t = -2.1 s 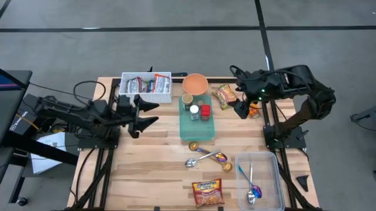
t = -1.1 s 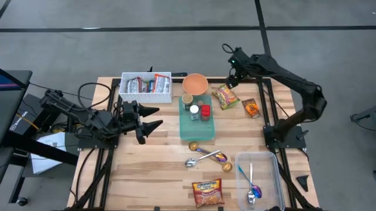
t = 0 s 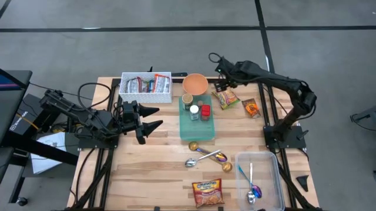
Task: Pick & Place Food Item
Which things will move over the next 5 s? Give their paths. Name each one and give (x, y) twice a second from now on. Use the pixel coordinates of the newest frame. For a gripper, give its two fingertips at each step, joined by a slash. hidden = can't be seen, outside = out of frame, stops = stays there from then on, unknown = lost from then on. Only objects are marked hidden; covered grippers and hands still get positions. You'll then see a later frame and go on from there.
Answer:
yellow-green ramen packet: (226, 97) (226, 97) (226, 97) (225, 96) (223, 95) (222, 93) (221, 91) (218, 95) (214, 98) (211, 96) (207, 93)
robot's left gripper: (160, 109)/(163, 121) (161, 111)/(163, 123) (160, 114)/(161, 126) (156, 111)/(156, 123) (156, 111)/(156, 123) (158, 109)/(161, 123) (184, 107)/(187, 108) (200, 102)/(201, 100) (200, 99)/(200, 96) (200, 101)/(201, 99) (200, 98)/(201, 97)
robot's right gripper: (224, 85)/(233, 82) (221, 92)/(231, 93) (224, 97)/(233, 100) (223, 97)/(228, 99) (228, 95)/(229, 95) (233, 89)/(233, 89) (231, 91)/(231, 91) (225, 95)/(225, 95) (219, 100)/(219, 100) (218, 96)/(218, 96) (213, 96)/(213, 96)

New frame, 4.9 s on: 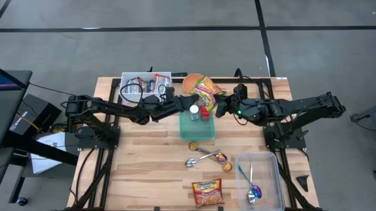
yellow-green ramen packet: (207, 93) (204, 93) (204, 94) (203, 94) (194, 89) (177, 81) (163, 77) (152, 77) (147, 82) stops
robot's left gripper: (200, 97)/(199, 96) (201, 100)/(202, 100) (201, 98)/(201, 97) (201, 97)/(202, 97) (199, 93)/(200, 93) (161, 78)/(163, 77) (154, 74)/(156, 74) (146, 76)/(149, 76) (143, 81)/(146, 81) (137, 77)/(144, 78) (136, 83)/(141, 82)
robot's right gripper: (214, 95)/(214, 95) (212, 95)/(212, 95) (211, 96)/(211, 96) (211, 95)/(211, 95) (211, 104)/(213, 102) (214, 112)/(218, 108) (215, 110)/(219, 107) (217, 108)/(220, 106) stops

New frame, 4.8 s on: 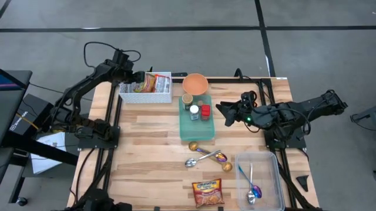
robot's left gripper: (138, 80)/(144, 80) (140, 87)/(141, 87) (140, 82)/(140, 82) (136, 81)/(137, 80) (137, 86)/(137, 86) (136, 87)/(136, 87) (141, 79)/(141, 79) (157, 89)/(157, 90) (162, 139)/(160, 144) (159, 165)/(164, 168) (176, 168)/(181, 168)
robot's right gripper: (216, 105)/(220, 103) (216, 106)/(220, 103) (217, 107)/(221, 105) (217, 107)/(221, 105) (217, 109)/(221, 106) (217, 109)/(221, 106) (217, 109)/(221, 106) (218, 115)/(222, 112) (218, 120)/(222, 116) (218, 124)/(222, 119) (218, 126)/(221, 121)

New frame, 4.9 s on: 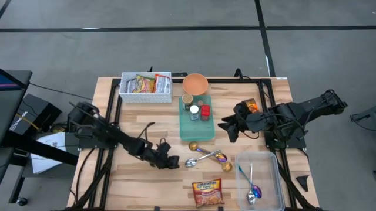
silver spoon: (201, 159) (201, 159) (201, 159) (201, 159) (204, 158) (203, 157) (199, 157) (198, 147) (199, 130) (203, 129) (203, 128)
robot's left gripper: (173, 167)/(179, 168) (184, 163)/(188, 162) (183, 163)/(187, 163) (184, 164)/(188, 164) (190, 168)/(194, 168) (191, 166)/(191, 166) (185, 167)/(185, 167) (180, 148)/(180, 148) (184, 128)/(184, 128) stops
robot's right gripper: (218, 125)/(222, 120) (220, 131)/(223, 125) (221, 131)/(223, 125) (221, 131)/(224, 125) (221, 131)/(224, 125) (221, 132)/(224, 125) (218, 131)/(220, 124) (214, 138)/(214, 131) (200, 135)/(201, 127) (193, 131)/(195, 123) (196, 129)/(197, 128)

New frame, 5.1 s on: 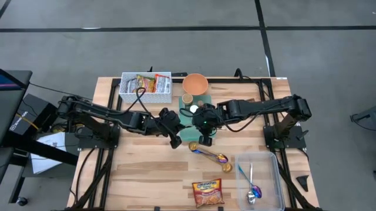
silver spoon: (203, 128) (207, 126) (227, 139) (244, 154) (250, 169) (254, 178) (253, 180) (252, 182) (250, 186) stops
robot's left gripper: (185, 127)/(185, 127) (178, 126)/(180, 130) (165, 115)/(168, 121) (165, 115)/(168, 118) (165, 115)/(168, 118) (165, 115)/(168, 118) (165, 115)/(168, 118) (165, 115)/(168, 118) (165, 115)/(168, 118) (170, 120)/(172, 124) (188, 134)/(188, 143)
robot's right gripper: (196, 128)/(197, 128) (201, 126)/(201, 126) (221, 128)/(221, 128) (239, 152)/(239, 152) (254, 173)/(254, 173) (252, 175)/(252, 175) (254, 177)/(254, 177) (253, 177)/(254, 177) (250, 176)/(255, 173) (242, 148)/(245, 146) (239, 135)/(241, 132)

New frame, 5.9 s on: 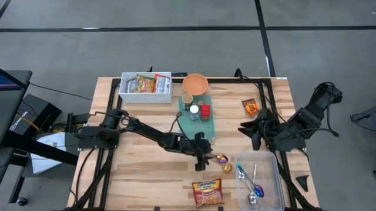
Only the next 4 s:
robot's left gripper: (213, 150)/(213, 157) (214, 153)/(213, 158) (213, 154)/(212, 159) (211, 155)/(210, 160) (208, 156)/(207, 160) (205, 160)/(204, 162) (203, 162)/(203, 162) (201, 162)/(201, 162) (203, 158)/(203, 158)

